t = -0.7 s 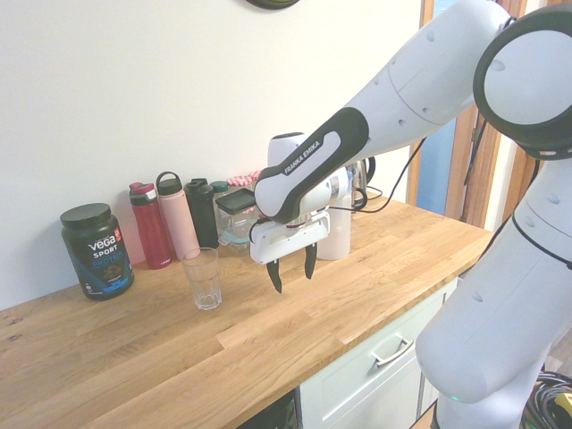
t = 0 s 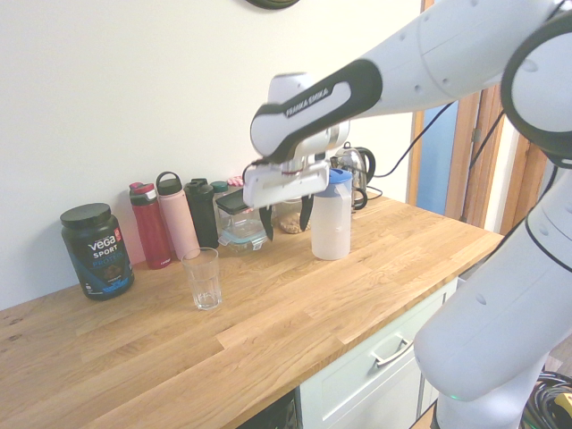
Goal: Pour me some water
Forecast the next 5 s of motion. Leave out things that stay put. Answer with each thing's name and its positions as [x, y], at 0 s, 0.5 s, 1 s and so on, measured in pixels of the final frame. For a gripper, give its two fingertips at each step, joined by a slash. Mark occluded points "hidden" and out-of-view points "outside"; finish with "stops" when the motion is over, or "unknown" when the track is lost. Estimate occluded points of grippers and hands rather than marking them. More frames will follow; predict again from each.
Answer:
translucent pitcher with blue lid: [331, 215] [331, 215] [331, 215] [329, 215] [327, 214] [325, 213] [325, 209] [324, 202] [287, 206] [249, 215] [248, 232]
robot gripper: [272, 240]/[302, 231] [296, 226]/[325, 219] [319, 212]/[348, 207] [329, 208]/[354, 203] [329, 211]/[348, 206] [330, 213]/[343, 208] [331, 210]/[342, 205] [331, 203]/[341, 199] [302, 207]/[310, 204] [270, 213]/[276, 209] [262, 219]/[267, 215]

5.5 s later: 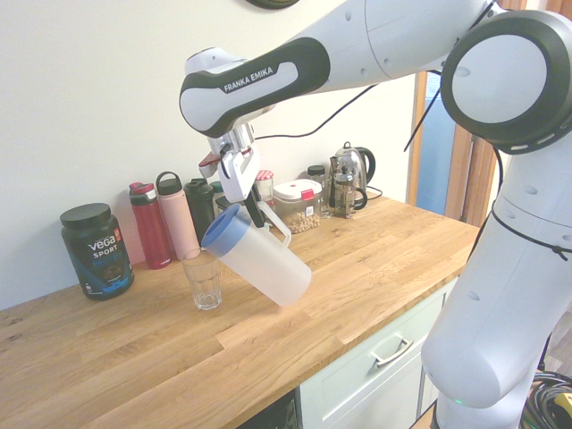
translucent pitcher with blue lid: [256, 252] [248, 243] [240, 241] [248, 235] [236, 237] [233, 239] [233, 235] [255, 224] [285, 216] [312, 211] [320, 210]
clear drinking glass: [204, 279] [201, 280] [190, 282] stops
robot gripper: [260, 227]/[265, 222] [248, 219]/[253, 213] [238, 217]/[242, 212] [245, 207]/[250, 203] [236, 206]/[240, 201] [235, 210]/[240, 205] [236, 205]/[241, 200] [261, 196]/[266, 191] [295, 193]/[301, 188] [324, 198]/[329, 193] [329, 200]/[340, 194]

